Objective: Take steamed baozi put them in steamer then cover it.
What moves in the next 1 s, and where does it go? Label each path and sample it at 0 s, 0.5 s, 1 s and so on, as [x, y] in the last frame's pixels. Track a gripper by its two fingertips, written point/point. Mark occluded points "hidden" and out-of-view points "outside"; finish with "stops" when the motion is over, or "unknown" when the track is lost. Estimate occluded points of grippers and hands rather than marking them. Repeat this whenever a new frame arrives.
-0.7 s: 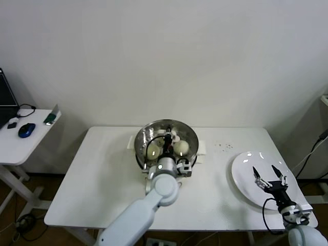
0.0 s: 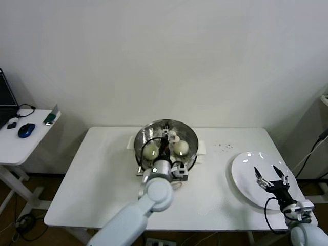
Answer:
robot's left gripper: [168, 122]/[169, 131] [157, 126]/[160, 142] [102, 131]/[119, 144]

